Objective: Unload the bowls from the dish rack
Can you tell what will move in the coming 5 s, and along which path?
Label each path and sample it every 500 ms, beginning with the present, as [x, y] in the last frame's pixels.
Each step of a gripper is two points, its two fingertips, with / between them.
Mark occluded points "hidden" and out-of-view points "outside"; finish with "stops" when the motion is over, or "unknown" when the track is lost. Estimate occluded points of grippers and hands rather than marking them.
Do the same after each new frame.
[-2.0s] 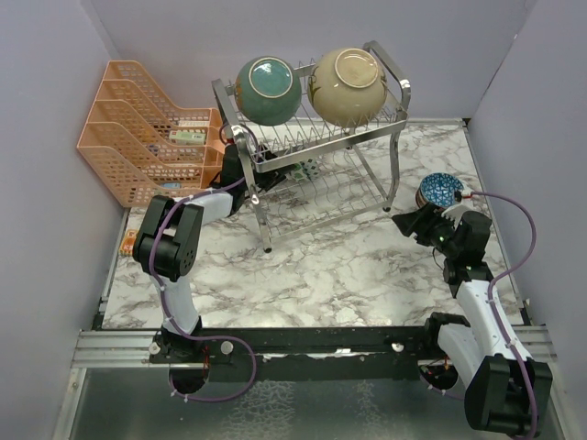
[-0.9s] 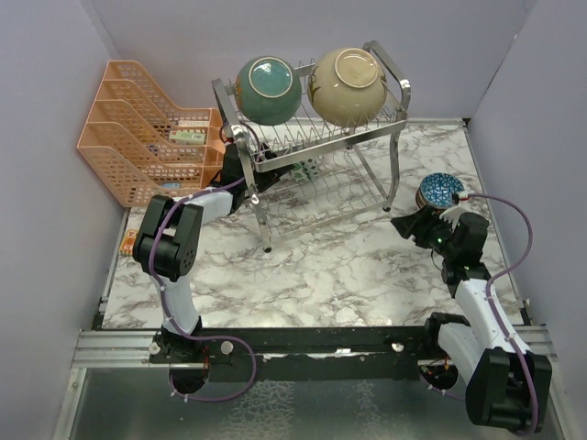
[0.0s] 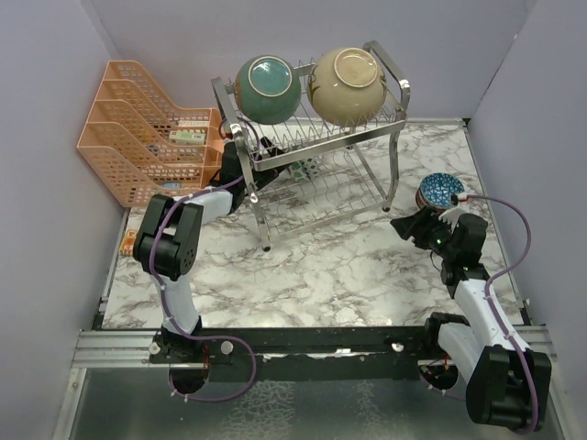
metal two-tier dish rack: [316, 150] [316, 148] [316, 147] [322, 146] [328, 146] [330, 146] stops
large teal bowl: [268, 90] [268, 87] [269, 85] [275, 86] [282, 86] [284, 86] [284, 86] [287, 85] [291, 83] [291, 85] [287, 89]
large beige bowl: [348, 87] [347, 85] [348, 84] [354, 83] [360, 80] [361, 80] [361, 80] [364, 79] [368, 78] [367, 79] [363, 81]
small red patterned bowl: [310, 164] [310, 162] [311, 161] [316, 160] [322, 160] stops
small green leaf bowl: [297, 165] [297, 163] [297, 161] [303, 161] [308, 161] [309, 160] stops
robot's left gripper: [278, 172]/[294, 158] [278, 165]/[295, 151] [280, 161]/[295, 149] [284, 162]/[301, 150] [291, 161]/[311, 151] [292, 159]/[310, 150] [294, 161]/[310, 152] [294, 159]/[310, 151] [297, 159]/[313, 151] [296, 163]/[312, 154] [295, 164]/[310, 155]

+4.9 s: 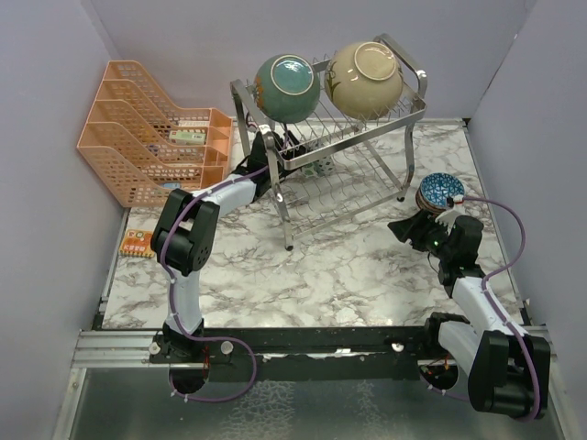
small red patterned bowl: [326, 159] [326, 160] [326, 160] [326, 160] [326, 160] [326, 160] [326, 160] [326, 160] [325, 160] [325, 162] [332, 170]
robot's left gripper: [295, 163]/[310, 154] [293, 169]/[312, 158] [286, 182]/[307, 170] [281, 182]/[301, 171] [282, 186]/[296, 178] [280, 190]/[293, 184] stops
robot's right gripper: [391, 224]/[403, 229] [391, 223]/[403, 228] [382, 221]/[394, 223] [349, 201]/[361, 200] [332, 174]/[344, 170] [324, 160]/[333, 156] [319, 159]/[324, 157] [319, 155]/[319, 155] [317, 156]/[318, 156] [318, 159]/[318, 159] [326, 165]/[326, 165]

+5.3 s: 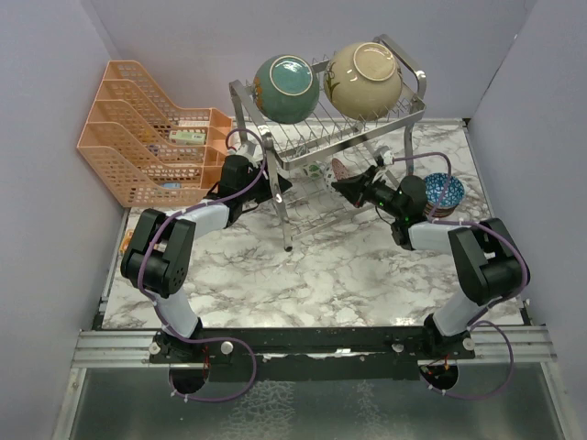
small red patterned bowl: [337, 176] [369, 180] [404, 181] [429, 179] [450, 183] [446, 187] stops
robot's right gripper: [334, 182]/[334, 182] [351, 195]/[351, 195] [390, 184]/[390, 184] [414, 178]/[414, 178] [430, 177]/[430, 177] [427, 183]/[427, 183] [424, 184]/[425, 184] [424, 178]/[433, 178] [381, 183]/[388, 182] [350, 190]/[353, 190] [325, 175]/[329, 176]

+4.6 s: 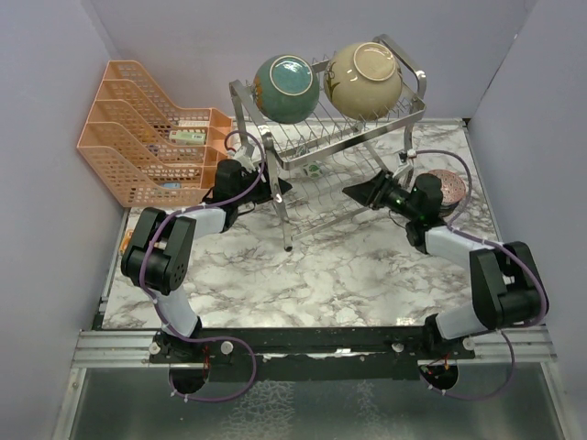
small green leaf bowl: [311, 161] [311, 161] [311, 161] [311, 161] [310, 162] [309, 163] [307, 165] [307, 182] [340, 182] [379, 179] [418, 176]
robot's right gripper: [344, 189]/[347, 190] [324, 173]/[328, 174] [316, 164]/[323, 163] [309, 164]/[314, 162] [307, 163]/[308, 162] [307, 160]/[307, 160] [304, 163]/[305, 163] [309, 181]/[309, 181] [320, 204]/[320, 204] [353, 180]/[353, 180] [400, 176]/[400, 176]

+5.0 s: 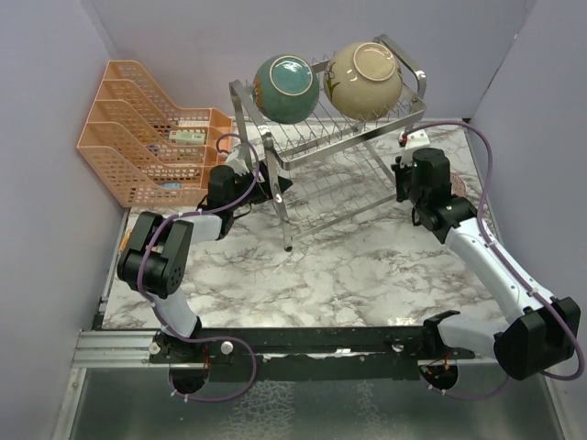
small green leaf bowl: [418, 176] [438, 174] [445, 178] [449, 183] stops
robot's left gripper: [272, 187]/[290, 181] [273, 187]/[290, 181] [273, 187]/[290, 181] [272, 187]/[290, 181] [272, 186]/[289, 181] [272, 186]/[289, 181] [270, 190]/[287, 184] [256, 200]/[276, 193] [240, 208]/[262, 201] [264, 219]/[271, 218] [277, 216]/[281, 215]
robot's right gripper: [401, 176]/[401, 176] [417, 174]/[417, 173] [432, 172]/[432, 172] [427, 180]/[428, 180] [426, 181]/[428, 180] [428, 176]/[432, 175] [426, 173]/[431, 172] [409, 155]/[435, 158] [397, 150]/[411, 150] [402, 150]/[408, 150] [402, 154]/[407, 154]

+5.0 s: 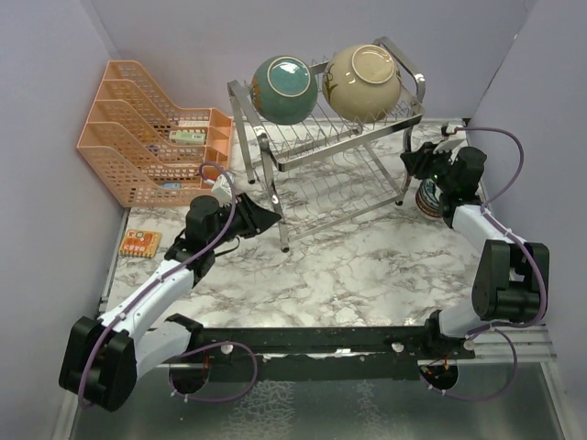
metal two-tier dish rack: [329, 150] [330, 149] [325, 144] [320, 141] [317, 146] [316, 148] stops
large teal bowl: [284, 91] [285, 88] [282, 79] [279, 73] [277, 79] stops
large beige bowl: [361, 83] [362, 82] [358, 84] [355, 86] [353, 92] [352, 94] [352, 96] [352, 97] stops
robot's left gripper: [277, 216]/[280, 215] [280, 208]/[284, 207] [268, 193]/[273, 191] [249, 184]/[255, 182] [242, 192]/[253, 188] [240, 197]/[260, 190] [237, 199]/[257, 193] [241, 206]/[260, 199] [241, 206]/[260, 198] [236, 204]/[255, 198] [234, 203]/[254, 197]
robot's right gripper: [402, 154]/[407, 154] [401, 154]/[407, 154] [399, 159]/[404, 158] [388, 172]/[392, 171] [377, 182]/[392, 178] [373, 182]/[399, 172] [379, 171]/[397, 167] [389, 161]/[394, 160] [388, 169]/[393, 167] [378, 175]/[401, 167] [388, 148]/[418, 132]

